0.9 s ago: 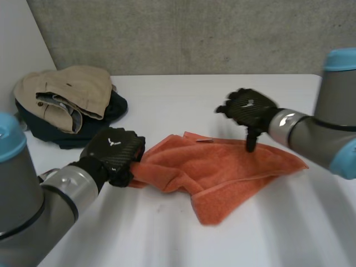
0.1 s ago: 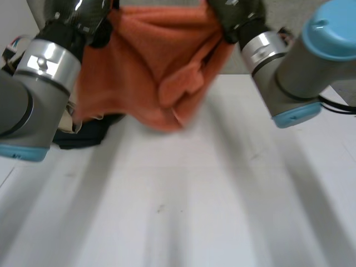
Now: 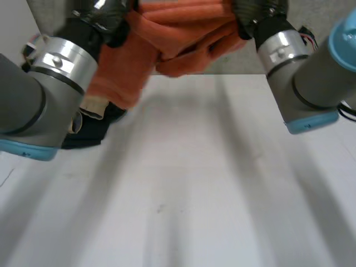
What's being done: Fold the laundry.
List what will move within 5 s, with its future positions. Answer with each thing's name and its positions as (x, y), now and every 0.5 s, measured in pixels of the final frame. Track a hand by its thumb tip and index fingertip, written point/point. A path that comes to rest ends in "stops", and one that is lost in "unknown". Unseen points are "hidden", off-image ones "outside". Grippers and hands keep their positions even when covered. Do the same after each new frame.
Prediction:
orange towel: (156, 42) (190, 157) (194, 159) (197, 153) (211, 127) (223, 121) (221, 137) (222, 139) (222, 141) (225, 140) (235, 136)
left robot hand: (126, 31)/(135, 6) (178, 196)/(205, 154) (128, 179)/(150, 121) (126, 198)/(143, 143) (145, 203)/(153, 159) (147, 186)/(149, 168) (137, 183)/(145, 139) (140, 187)/(148, 145) (143, 191)/(151, 150) (142, 173)/(151, 144) (124, 143)/(130, 125)
right robot hand: (243, 34)/(234, 11) (258, 176)/(237, 142) (269, 153)/(238, 121) (252, 122)/(235, 107) (267, 53)/(258, 35) (282, 23)/(275, 7) (280, 57)/(272, 39) (282, 70)/(273, 53) (284, 82)/(274, 66) (289, 88)/(281, 73) (317, 87)/(309, 72)

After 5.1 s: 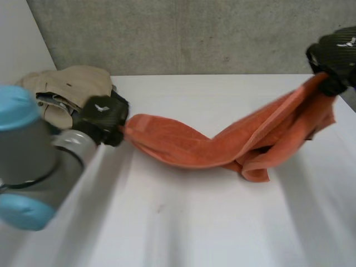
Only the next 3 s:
orange towel: (238, 135) (221, 86) (213, 64) (203, 116) (210, 141) (218, 145) (217, 96)
left robot hand: (120, 137)/(125, 121) (89, 53)/(93, 38) (83, 52)/(89, 46) (103, 133)/(106, 117) (94, 172)/(101, 157) (87, 158)/(96, 142) (90, 57)/(96, 39)
right robot hand: (323, 87)/(315, 71) (336, 40)/(332, 22) outside (304, 136)/(296, 122) (332, 167)/(326, 156) (355, 148)/(347, 132) (353, 60)/(347, 42)

